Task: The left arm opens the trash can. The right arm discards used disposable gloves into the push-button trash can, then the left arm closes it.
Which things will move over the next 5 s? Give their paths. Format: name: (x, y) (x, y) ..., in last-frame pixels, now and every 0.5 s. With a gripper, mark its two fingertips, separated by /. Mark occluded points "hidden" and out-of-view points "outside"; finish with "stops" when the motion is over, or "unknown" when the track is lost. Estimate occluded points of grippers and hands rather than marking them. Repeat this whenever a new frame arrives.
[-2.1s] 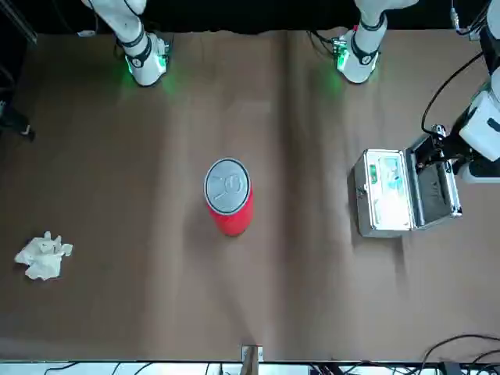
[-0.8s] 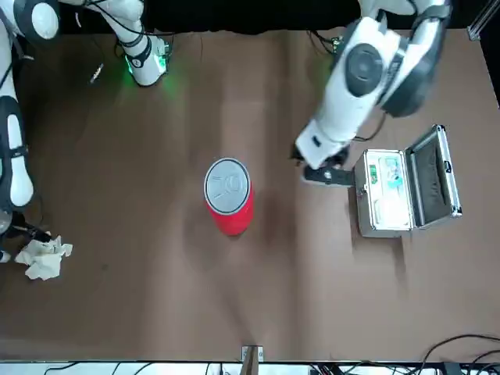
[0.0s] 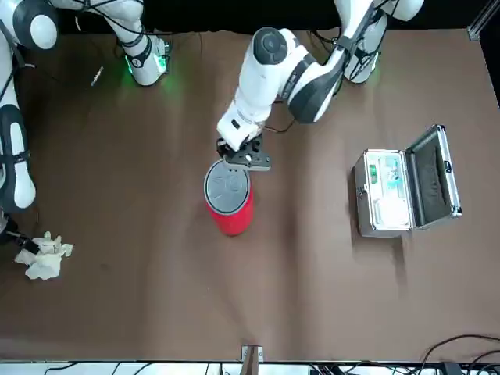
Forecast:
crumpled white disposable gloves: (44, 256) (44, 256) (44, 256) (44, 256) (44, 255) (42, 254) (41, 253) (41, 255) (47, 250) (54, 233) (82, 214)
left gripper: (35, 253)/(39, 248) (37, 263)/(43, 258) (39, 263)/(45, 258) (41, 262)/(47, 257) (43, 261)/(50, 255) (44, 257)/(52, 250) (40, 255)/(49, 248) (36, 256)/(46, 248) (37, 252)/(46, 243) (40, 234)/(50, 224) (69, 213)/(77, 203)
right gripper: (225, 162)/(229, 163) (215, 174)/(219, 175) (216, 177)/(220, 178) (218, 179)/(222, 180) (220, 181)/(223, 181) (220, 182)/(223, 182) (219, 183)/(223, 183) (219, 183)/(223, 183) (221, 184)/(224, 184) (225, 185)/(230, 185) (245, 182)/(250, 183)

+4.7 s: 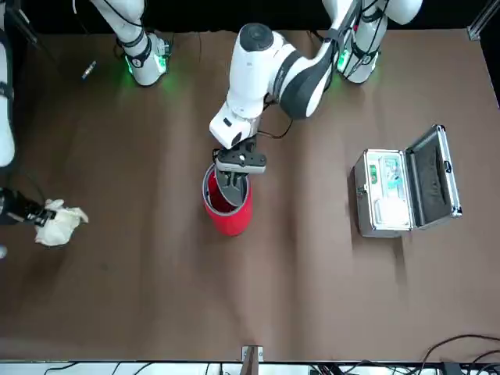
crumpled white disposable gloves: (59, 223) (101, 206) (143, 189) (172, 180) (191, 179) (204, 179) (208, 180) (208, 182) (210, 186) (212, 188) (215, 189)
left gripper: (45, 224)/(55, 214) (91, 204)/(96, 194) (136, 184)/(137, 173) (168, 174)/(167, 163) (189, 172)/(188, 161) (202, 172)/(202, 160) (208, 172)/(206, 159) (208, 173)/(206, 160) (210, 176)/(207, 163) (213, 181)/(211, 171) (216, 181)/(215, 174)
right gripper: (228, 185)/(233, 185) (260, 180)/(264, 181) (292, 175)/(296, 177) (336, 168)/(339, 171) (380, 159)/(382, 162) (399, 154)/(402, 158) stops

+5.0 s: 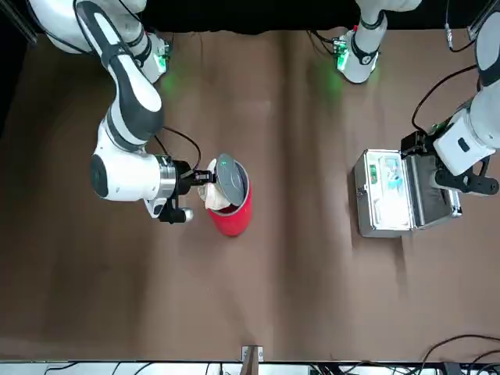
left gripper: (216, 181)/(215, 174) (219, 182)/(218, 176) (219, 184)/(218, 177) (219, 187)/(219, 179) (218, 190)/(218, 182) (210, 193)/(210, 186) (181, 198)/(182, 193) (141, 210)/(141, 205) (105, 211)/(105, 205) (85, 195)/(86, 189) (64, 169)/(66, 162)
right gripper: (402, 155)/(404, 159) (402, 155)/(404, 159) (402, 155)/(404, 159) (402, 155)/(404, 159) (401, 155)/(404, 159) (398, 155)/(400, 159) (386, 155)/(389, 159) (319, 155)/(323, 158) (256, 175)/(260, 177) (236, 178)/(240, 180) (221, 182)/(225, 184)

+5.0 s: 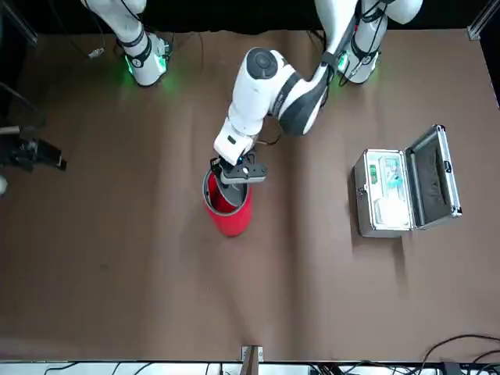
left gripper: (64, 169)/(66, 162) (51, 148)/(53, 142) (56, 147)/(59, 141) (54, 142)/(57, 136) (52, 138)/(55, 131) (47, 138)/(50, 132) (42, 143)/(45, 137) (33, 144)/(37, 138) stops
right gripper: (221, 182)/(225, 184) (220, 185)/(223, 186) (220, 189)/(223, 190) (220, 190)/(223, 191) (220, 191)/(223, 191) (220, 191)/(223, 191) (220, 191)/(223, 191) (219, 191)/(223, 191) (220, 188)/(223, 188) (227, 178)/(230, 178) (253, 174)/(257, 176)

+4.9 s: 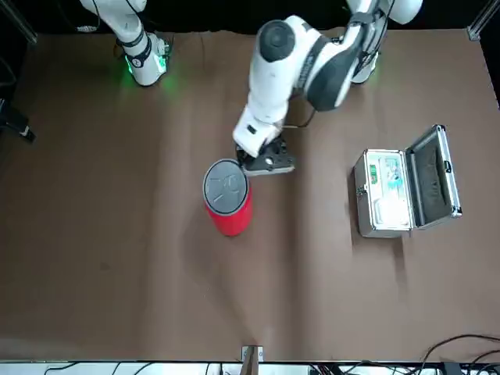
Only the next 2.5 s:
right gripper: (246, 173)/(250, 174) (298, 182)/(301, 184) (367, 177)/(370, 180) (417, 164)/(419, 168) (427, 157)/(429, 161) (428, 158)/(431, 161)

